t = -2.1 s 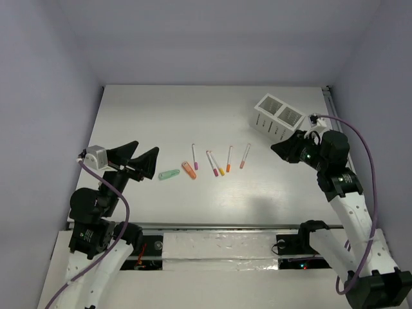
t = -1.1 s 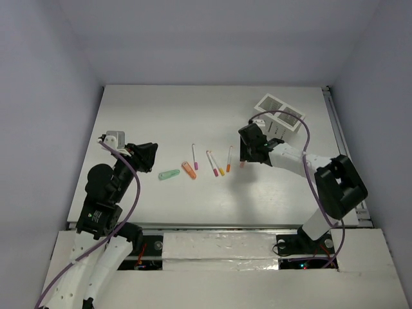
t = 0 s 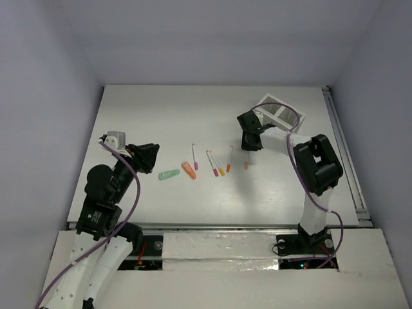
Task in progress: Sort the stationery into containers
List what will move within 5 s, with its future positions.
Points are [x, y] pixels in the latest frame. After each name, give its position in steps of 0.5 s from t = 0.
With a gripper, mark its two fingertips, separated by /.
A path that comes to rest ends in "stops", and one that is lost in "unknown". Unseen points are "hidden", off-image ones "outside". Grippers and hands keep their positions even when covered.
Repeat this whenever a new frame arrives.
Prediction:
peach-capped marker: [247, 156] [248, 151] [270, 99] hidden hidden [269, 106] [267, 106] [267, 106] [267, 106] [267, 106] hidden
orange-capped marker: [230, 159] [230, 159] [230, 159] [230, 159] [230, 159] [230, 159] [230, 159] [230, 159] [232, 158] [236, 156] [254, 112]
right gripper: [245, 149]/[249, 150] [247, 146]/[250, 147] [268, 97]/[271, 98] [270, 97]/[274, 98] [269, 100]/[275, 102] [249, 115]/[261, 117] [225, 145]/[236, 146] [227, 155]/[236, 155] [230, 154]/[234, 154] [234, 152]/[238, 152] [256, 107]/[260, 108]

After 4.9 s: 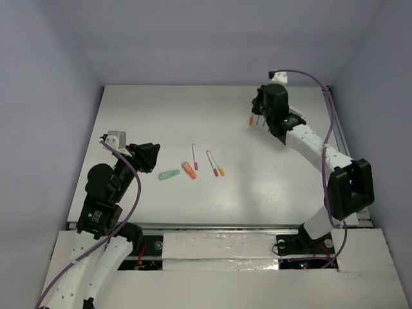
orange-capped marker: [254, 112] hidden hidden hidden [268, 106] stops
yellow-capped marker: [217, 164] [217, 164] [217, 164] [217, 164] [217, 164] [217, 164] [220, 162] [229, 141] hidden hidden [274, 108]
right gripper: [253, 110]/[257, 111] [265, 98]/[268, 99] [263, 100]/[278, 101] [243, 126]/[255, 125] [222, 152]/[233, 150] [213, 161]/[221, 159] [216, 159]/[221, 157] [226, 139]/[230, 138] [254, 105]/[258, 105] [271, 96]/[275, 98] [268, 96]/[278, 99]

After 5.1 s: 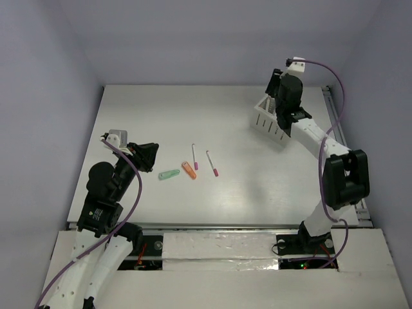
rose-red-capped marker: [212, 164] [212, 164] [212, 164] [216, 154] [242, 119] [269, 89] hidden hidden [265, 107] stops
magenta-capped marker: [195, 157] [195, 157] [195, 157] [195, 157] [195, 157] [195, 157] [195, 157] [195, 157] [196, 157] [199, 155] [210, 146]
right gripper: [267, 93]/[280, 97] [205, 159]/[215, 157] [209, 165]/[218, 162] [213, 153]/[217, 152] [239, 119]/[243, 119] [265, 95]/[269, 96] [260, 101]/[267, 103] [248, 101]/[261, 104] [197, 140]/[208, 137] [197, 147]/[205, 145] [206, 144]/[210, 143]

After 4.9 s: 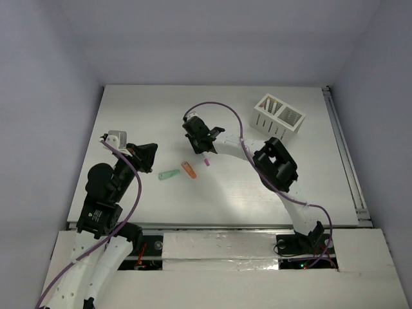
magenta-capped marker: [202, 154] [242, 111] hidden hidden [264, 105] stops
orange translucent cutter: [189, 170] [189, 170] [189, 170] [189, 170] [189, 170] [189, 170] [195, 168] [204, 164] [261, 128] [286, 116] hidden
right gripper: [198, 153]/[202, 151] [238, 110]/[242, 110] [267, 91]/[271, 91] [262, 96]/[282, 96] [228, 115]/[244, 114] [194, 157]/[204, 152] [195, 168]/[202, 164] [201, 167]/[206, 164] [258, 128]/[263, 128] [282, 113]/[290, 116] [247, 126]/[247, 122]

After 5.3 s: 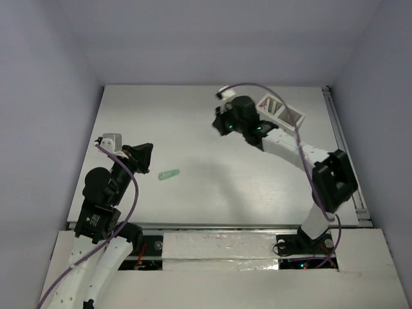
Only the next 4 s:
left gripper: [149, 144]/[153, 145] [136, 143]/[139, 145] [129, 143]/[131, 144] [130, 143]/[132, 144] [131, 144]/[134, 145] [132, 144]/[136, 145] [132, 144]/[137, 145] [131, 144]/[139, 145] [127, 143]/[147, 144]
right gripper: [221, 135]/[215, 126] [192, 166]/[188, 157] [172, 183]/[177, 174] [182, 171]/[186, 167] [230, 139]/[234, 138] [279, 113]/[283, 115] [286, 116]/[291, 119] [290, 114]/[301, 118] [290, 112]/[305, 111]

